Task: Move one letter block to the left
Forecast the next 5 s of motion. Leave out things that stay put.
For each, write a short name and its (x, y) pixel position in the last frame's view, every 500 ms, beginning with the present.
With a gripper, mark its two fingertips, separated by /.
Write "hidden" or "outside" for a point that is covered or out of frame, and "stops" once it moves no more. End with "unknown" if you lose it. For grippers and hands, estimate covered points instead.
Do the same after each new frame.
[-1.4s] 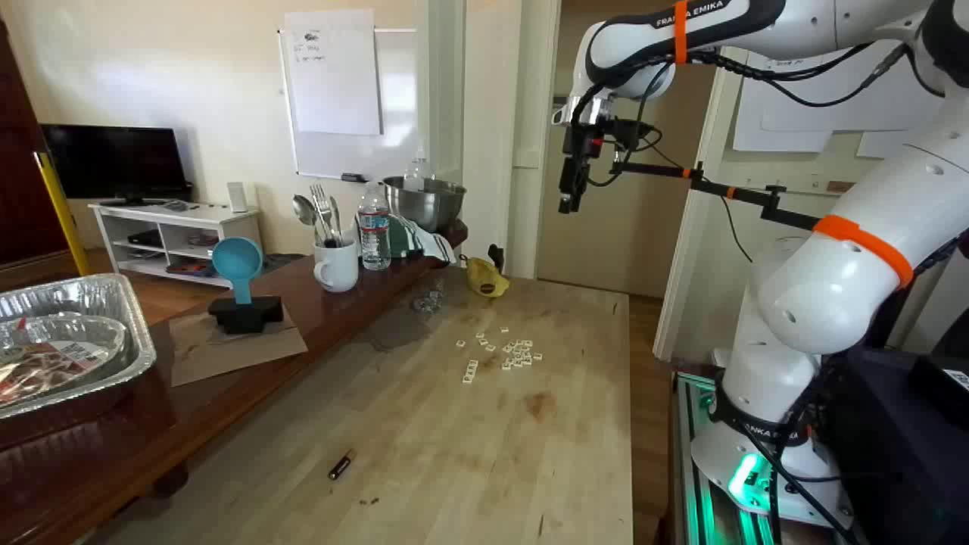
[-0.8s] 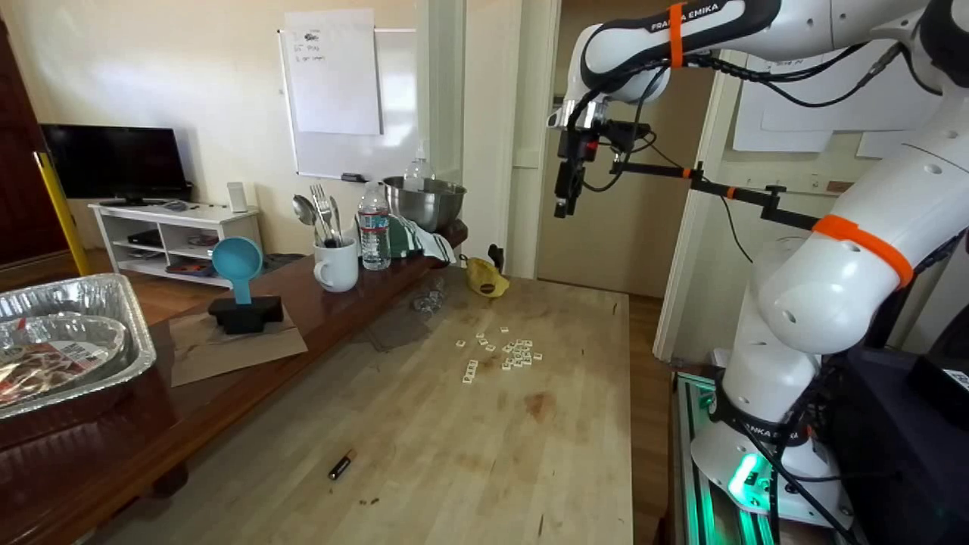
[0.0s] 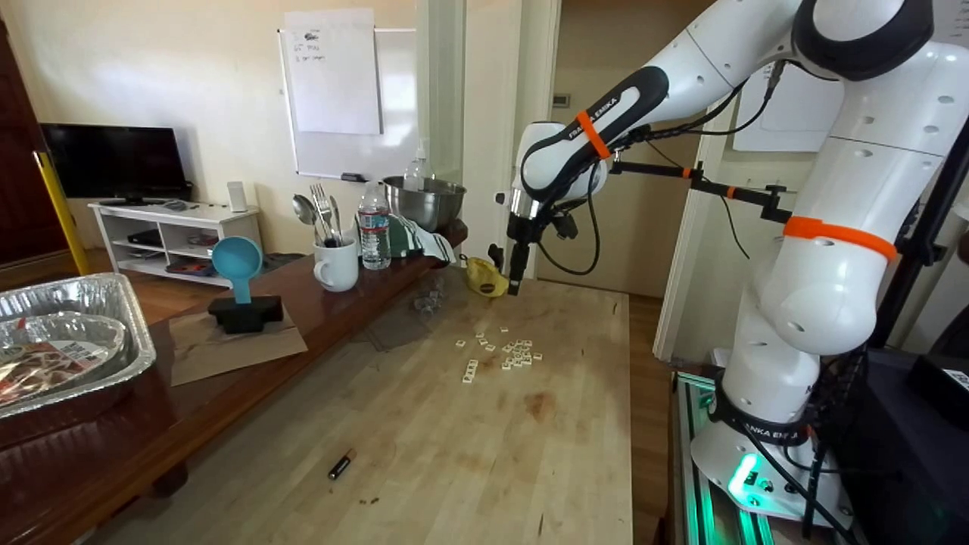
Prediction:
gripper: (515, 280)/(513, 294) (511, 286)/(510, 301) (499, 309)/(500, 324) (488, 330)/(489, 334) (480, 337)/(480, 337) (475, 339)/(475, 339) (475, 340)/(475, 340) (478, 344)/(478, 344) (477, 347)/(477, 347) stops

